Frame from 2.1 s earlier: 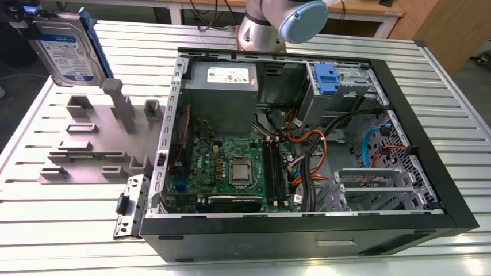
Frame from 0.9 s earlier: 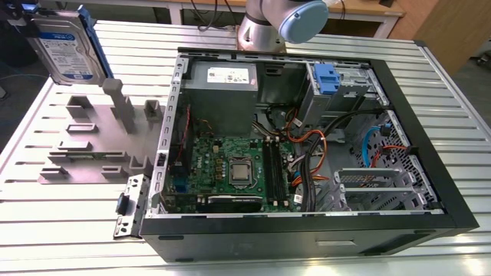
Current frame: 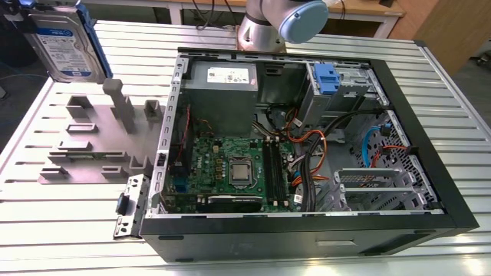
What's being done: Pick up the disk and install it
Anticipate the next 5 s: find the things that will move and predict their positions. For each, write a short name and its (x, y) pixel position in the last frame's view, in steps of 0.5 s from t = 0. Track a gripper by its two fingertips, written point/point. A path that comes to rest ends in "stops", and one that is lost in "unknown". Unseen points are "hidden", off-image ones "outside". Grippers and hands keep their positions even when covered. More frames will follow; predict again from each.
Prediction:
hard drive in blue caddy: (63, 45) (61, 43) (61, 41) (59, 39) (58, 38) (58, 35) (57, 33) (56, 31) (55, 29) (54, 26) (52, 24)
gripper: (39, 22)/(31, 31) (37, 20)/(29, 28) (36, 18)/(28, 26) (35, 16)/(27, 25) (34, 14)/(26, 23) (34, 12)/(25, 20) (33, 9)/(24, 18) (32, 6)/(23, 15) (31, 4)/(22, 12) (30, 1)/(21, 9) outside/(20, 7)

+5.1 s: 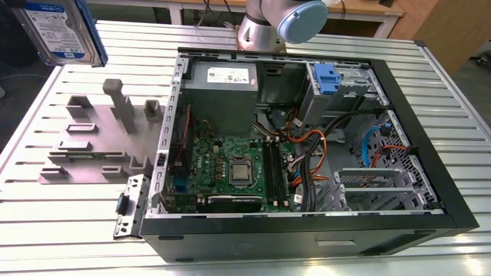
hard drive in blue caddy: (52, 24) (51, 21) (50, 19) (49, 15) (47, 12) (47, 10) (46, 8) (45, 7) (44, 5) (42, 4) (41, 2)
gripper: outside/(20, 6) outside/(19, 3) outside outside outside outside outside outside outside outside outside

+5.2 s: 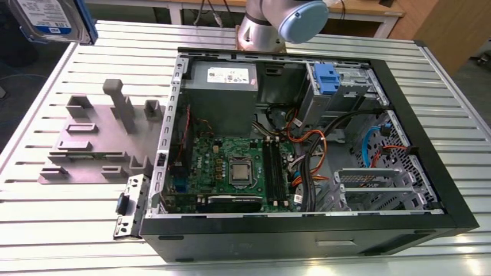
hard drive in blue caddy: (40, 2) (43, 2) (47, 3) (50, 4) (54, 5) (58, 7) (63, 9) (68, 10) (75, 12) (85, 13) (93, 14)

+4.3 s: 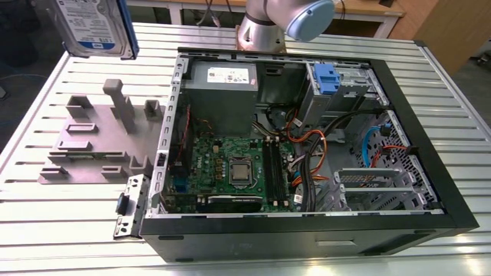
hard drive in blue caddy: (82, 13) (90, 14) (98, 14) (106, 15) (111, 16) (117, 18) (122, 20) (128, 22) (138, 25) (151, 28) (160, 30)
gripper: outside outside outside outside outside outside outside outside outside/(102, 2) outside/(119, 4) outside/(128, 7)

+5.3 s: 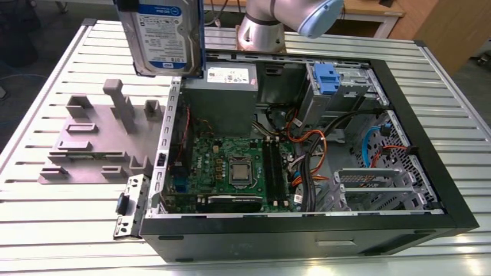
hard drive in blue caddy: (162, 32) (169, 35) (178, 38) (188, 40) (199, 42) (206, 45) (217, 46) (233, 47) (245, 49) (251, 52) (252, 53)
gripper: outside/(130, 9) (138, 3)/(133, 13) (152, 5)/(147, 15) (168, 6)/(164, 16) (175, 9)/(172, 20) (179, 13)/(175, 24) (190, 16)/(187, 26) (206, 17)/(204, 28) (220, 19)/(219, 29) (225, 23)/(224, 34) (226, 23)/(225, 34)

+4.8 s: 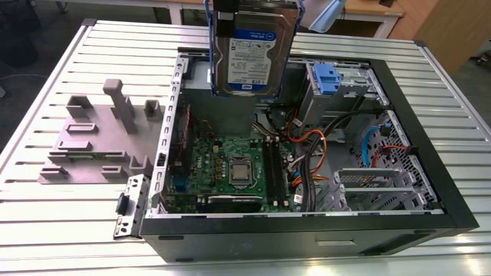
hard drive in blue caddy: (252, 53) (252, 53) (252, 53) (252, 54) (253, 55) (253, 57) (253, 58) (253, 59) (253, 61) (254, 67) (267, 69)
gripper: (226, 23)/(225, 34) (226, 23)/(225, 34) (226, 23)/(225, 34) (226, 24)/(225, 35) (226, 26)/(225, 37) (226, 27)/(225, 38) (226, 28)/(225, 40) (226, 28)/(225, 40) (226, 31)/(225, 43) (226, 37)/(225, 50) (238, 40)/(238, 52)

